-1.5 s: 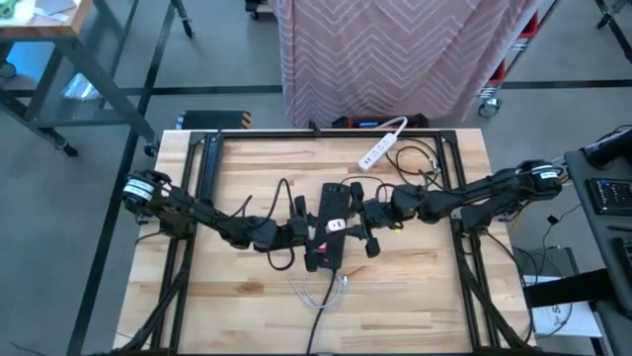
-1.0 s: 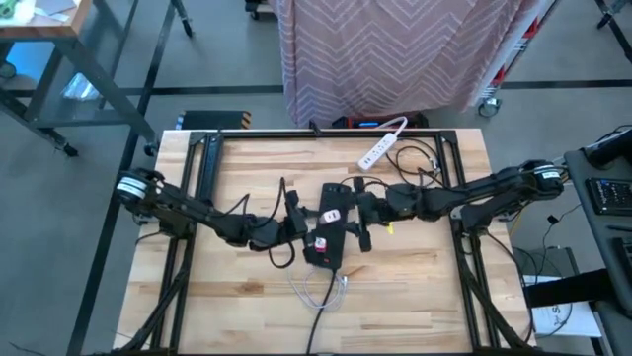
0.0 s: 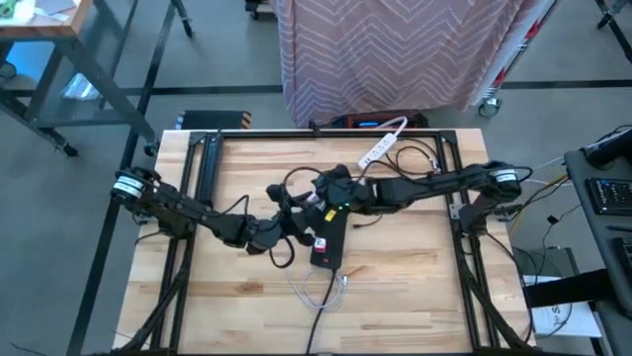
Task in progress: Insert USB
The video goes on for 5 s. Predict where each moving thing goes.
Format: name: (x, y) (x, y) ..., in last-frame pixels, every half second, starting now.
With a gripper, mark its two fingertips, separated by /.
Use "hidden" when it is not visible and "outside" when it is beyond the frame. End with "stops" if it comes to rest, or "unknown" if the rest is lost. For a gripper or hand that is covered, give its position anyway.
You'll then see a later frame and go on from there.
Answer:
white plug adapter: (315, 200) (313, 198) (311, 197) (323, 187) (332, 179) hidden hidden hidden hidden hidden hidden
robot's left gripper: (313, 193)/(317, 199) (311, 191)/(315, 197) (310, 190)/(316, 199) (305, 189)/(314, 204) (290, 187)/(299, 203) stops
robot's right gripper: (299, 203)/(312, 183) (303, 199)/(314, 185) (304, 200)/(311, 190) (315, 194)/(321, 184) (333, 176)/(339, 169) (354, 160)/(362, 153) (368, 155)/(375, 148) (371, 154)/(378, 147) stops

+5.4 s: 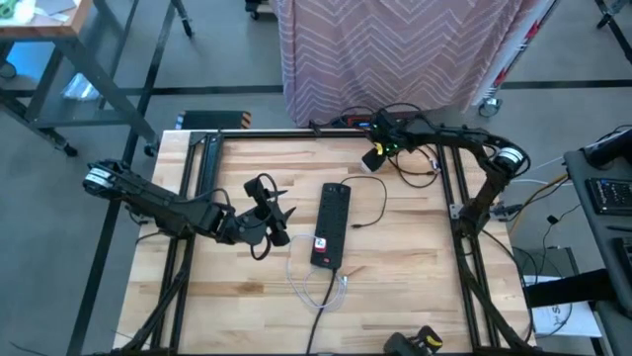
robot's left gripper: (288, 191)/(295, 206) (288, 191)/(295, 205) (288, 191)/(295, 206) (287, 191)/(295, 207) (291, 196)/(298, 211) (301, 228)/(302, 245) (314, 238)/(316, 258) (325, 239)/(325, 259) (323, 236)/(322, 254) (321, 242)/(321, 250) (319, 237)/(318, 245)
robot's right gripper: (376, 162)/(383, 156) (374, 163)/(381, 157) (369, 156)/(381, 146) (388, 159)/(401, 148) (393, 173)/(403, 166) (395, 172)/(401, 166) (366, 201)/(368, 192) (335, 230)/(336, 225) (331, 232)/(331, 232) stops

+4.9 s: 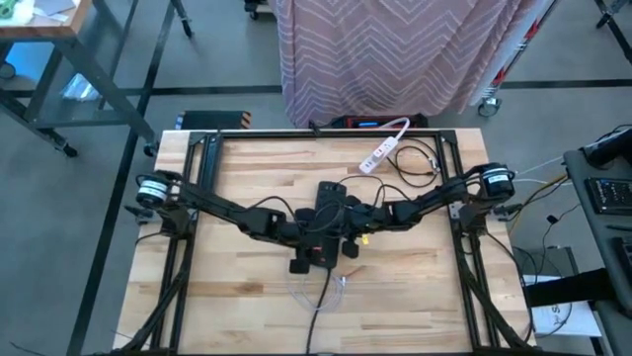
red and white USB charger: hidden hidden (320, 243) (318, 243) (317, 232) hidden hidden hidden (240, 150) (256, 158) (268, 164)
white USB cable: (314, 283) (314, 282) (317, 282) (316, 282) (317, 278) (312, 267) (303, 251) (296, 245) (294, 250) (296, 257) (295, 262)
robot's left gripper: (320, 239)/(320, 247) (319, 236)/(319, 244) (323, 241)/(323, 249) (323, 239)/(323, 247) (324, 224)/(326, 232) (290, 204)/(294, 212) (227, 165)/(235, 166) (216, 153)/(224, 154) (232, 153)/(238, 154) (262, 159)/(266, 161) (275, 164)/(277, 167)
robot's right gripper: (333, 233)/(333, 233) (331, 234)/(331, 234) (315, 227)/(315, 227) (313, 228)/(313, 228) (313, 226)/(313, 226) (313, 226)/(313, 226) (314, 229)/(314, 228) (315, 232)/(315, 232) (311, 222)/(311, 222) (291, 204)/(292, 200) (277, 186)/(281, 170)

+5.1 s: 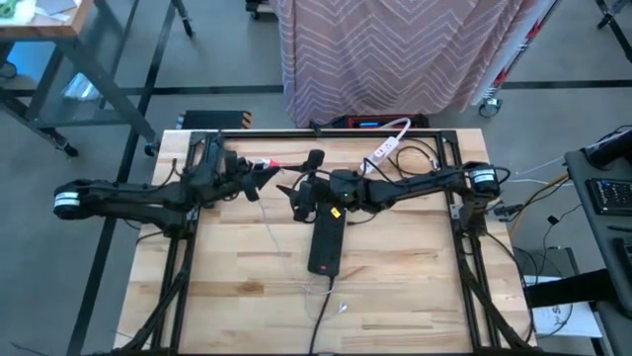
red and white USB charger: (270, 164) (275, 173) (280, 181) (285, 189) (285, 193) (284, 194) (280, 192) (235, 134) (205, 85) (203, 57) (234, 64)
large black power strip: (327, 232) (327, 232) (328, 232) (328, 232) (328, 232) (328, 232) (328, 232) (321, 232) (315, 231) stops
white USB cable: (295, 263) (295, 267) (294, 271) (293, 274) (293, 276) (294, 277) (294, 278) (274, 237) (261, 208) (258, 197) (264, 203)
thin black cable: (365, 200) (365, 200) (365, 200) (365, 200) (365, 200) (365, 200) (365, 200) (362, 200) (358, 199) (353, 199) (352, 199)
robot's left gripper: (277, 165)/(279, 168) (286, 173)/(286, 176) (286, 177)/(288, 183) (284, 187)/(284, 192) (287, 195)/(288, 200) (290, 198)/(290, 202) (283, 192)/(284, 197) (243, 134)/(243, 142) (216, 73)/(215, 83) (223, 55)/(222, 65) (253, 63)/(253, 73)
robot's right gripper: (277, 185)/(281, 168) (276, 179)/(280, 165) (279, 183)/(281, 173) (281, 196)/(280, 186) (281, 199)/(280, 189) (282, 203)/(281, 193) (306, 219)/(302, 201) (338, 223)/(336, 201) (338, 224)/(336, 201) (339, 232)/(336, 211) (324, 280)/(319, 263)

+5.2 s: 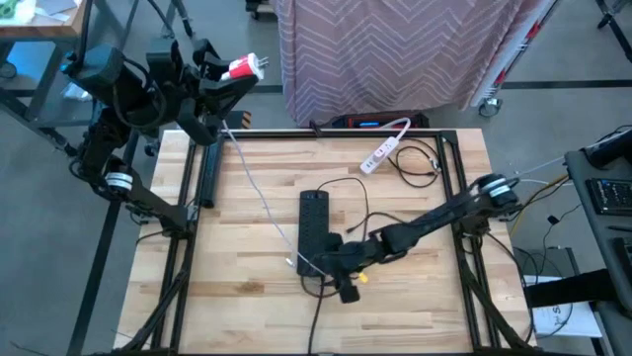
red and white USB charger: (246, 67) (251, 74) (250, 95) (249, 116) hidden (216, 151) (223, 149) (227, 143) (228, 144) (223, 146) (218, 148)
white USB cable: (267, 206) (268, 211) (274, 200) (269, 193) (252, 211) (251, 212) (250, 211) stops
robot's left gripper: (257, 64)/(257, 75) (261, 70)/(261, 80) (266, 84)/(267, 93) (241, 123)/(248, 129) (229, 137)/(237, 140) (213, 154)/(221, 155) (222, 153)/(229, 154) (224, 143)/(231, 143) (225, 148)/(232, 151) (215, 145)/(222, 147) (211, 153)/(218, 155)
robot's right gripper: (320, 286)/(316, 272) (332, 277)/(332, 276) (331, 234)/(331, 234) (298, 218)/(298, 218) (296, 246)/(296, 234) (311, 274)/(308, 259) (321, 282)/(319, 268) (327, 268)/(327, 254) (305, 216)/(306, 202) (302, 223)/(301, 209) (318, 246)/(316, 233)

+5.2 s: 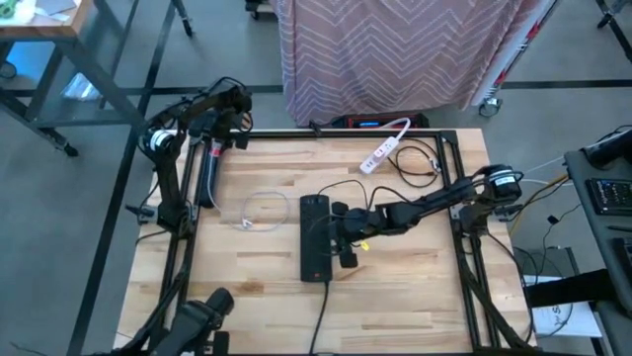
red and white USB charger: (216, 149) (215, 150) (220, 153) (226, 153) (230, 154) (228, 156) (222, 160) (221, 158) (225, 159) (230, 161) (232, 161)
slim black power strip: (209, 171) (209, 172) (224, 169) (234, 167) (232, 168) (231, 169) (232, 169) stops
white USB cable: (248, 208) (247, 208) (251, 208) (256, 208) (259, 210) stops
robot's left gripper: (210, 151)/(218, 153) (208, 153)/(215, 155) (210, 158)/(217, 160) (222, 158)/(229, 159) (227, 157)/(235, 157) (225, 158)/(232, 155) (217, 163)/(224, 161) (219, 160)/(226, 158) (226, 161)/(233, 158) (229, 163)/(236, 161) (225, 169)/(232, 167)

